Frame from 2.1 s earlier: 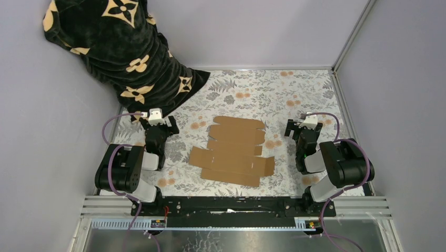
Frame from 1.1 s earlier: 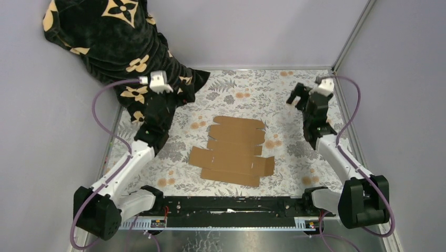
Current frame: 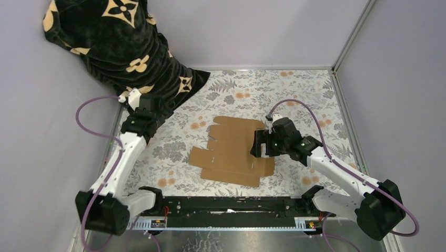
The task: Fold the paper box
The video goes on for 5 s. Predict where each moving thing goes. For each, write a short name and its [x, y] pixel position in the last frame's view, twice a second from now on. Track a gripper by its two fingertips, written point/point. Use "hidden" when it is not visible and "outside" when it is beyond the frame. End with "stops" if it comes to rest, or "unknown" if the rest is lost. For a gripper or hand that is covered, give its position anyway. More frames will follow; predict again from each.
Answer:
brown cardboard box blank: [233, 152] [233, 152] [233, 152] [233, 152] [233, 152] [233, 152] [233, 152] [233, 152] [233, 152] [230, 152] [238, 142]
robot's left gripper: [151, 124]/[167, 111] [140, 138]/[151, 125] [145, 139]/[152, 130] [142, 138]/[150, 129] [145, 135]/[148, 130] [169, 131]/[173, 127] [178, 129]/[191, 123] [178, 121]/[193, 115] [179, 128]/[194, 122] stops
robot's right gripper: [251, 152]/[268, 150] [247, 149]/[264, 147] [247, 149]/[264, 146] [247, 149]/[264, 146] [247, 149]/[264, 146] [249, 148]/[267, 146] [256, 147]/[275, 145] [261, 140]/[274, 141] [257, 137]/[267, 139] [258, 138]/[260, 138] [264, 130]/[264, 130]

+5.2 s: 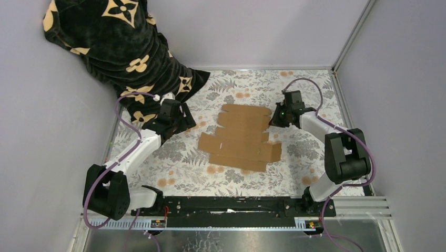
brown cardboard box blank: [241, 139] [247, 131] stops
robot's left gripper: [180, 128]/[195, 122] [181, 128]/[197, 121] [191, 121]/[207, 116] [206, 113]/[215, 110] [217, 107]/[217, 107] [216, 115]/[216, 115] [219, 117]/[219, 117] stops
robot's right gripper: [270, 123]/[270, 123] [272, 117]/[285, 122] [274, 128]/[288, 132] [275, 131]/[283, 134] [280, 128]/[282, 129] [280, 133]/[281, 133] [277, 133]/[278, 133] [275, 134]/[275, 135] stops

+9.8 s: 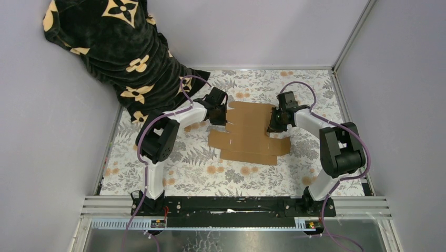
brown cardboard box blank: [249, 134] [247, 134] [247, 134] [247, 134] [247, 134] [247, 133] [247, 133] [247, 132] [247, 132] [246, 129] [242, 121]
robot's left gripper: [225, 124]/[225, 124] [229, 124]/[229, 124] [229, 124]/[229, 124] [229, 125]/[231, 125] [229, 125]/[232, 125] [230, 127]/[233, 127] [231, 126]/[234, 126] [231, 126]/[233, 126] [230, 126]/[234, 126] [229, 124]/[233, 124] [225, 117]/[229, 117]
robot's right gripper: [268, 131]/[269, 131] [266, 132]/[267, 132] [265, 131]/[267, 132] [264, 131]/[266, 131] [261, 129]/[264, 129] [260, 130]/[263, 130] [260, 130]/[263, 130] [259, 130]/[263, 130] [258, 130]/[263, 130] [257, 127]/[262, 127] [251, 118]/[257, 119]

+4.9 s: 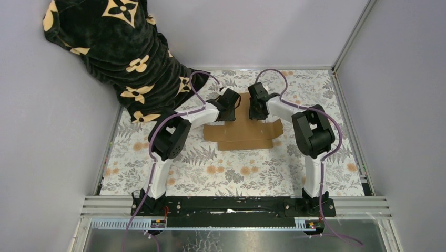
robot's left gripper: [226, 118]/[230, 118] [223, 111]/[227, 111] [221, 110]/[227, 110] [212, 108]/[220, 108] [200, 125]/[208, 124] [199, 132]/[200, 132] [197, 135]/[197, 135] [201, 136]/[201, 136] [205, 136]/[205, 136] stops
robot's right gripper: [252, 119]/[257, 119] [248, 115]/[254, 116] [246, 118]/[254, 118] [249, 119]/[261, 120] [258, 134]/[270, 136] [268, 152]/[272, 153] [267, 154]/[271, 155] [265, 152]/[268, 153] [261, 149]/[265, 150] stops

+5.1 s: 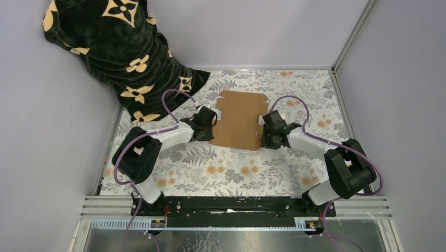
robot's left gripper: [209, 137]/[209, 137] [214, 135]/[214, 135] [218, 138]/[218, 138] [221, 137]/[221, 137] [223, 137]/[223, 137] [223, 137]/[223, 137] [226, 136]/[226, 136] [225, 137]/[228, 137] [226, 138]/[229, 138] stops
robot's right gripper: [262, 146]/[266, 146] [259, 142]/[264, 143] [257, 143]/[262, 144] [255, 141]/[260, 142] [252, 141]/[257, 141] stops

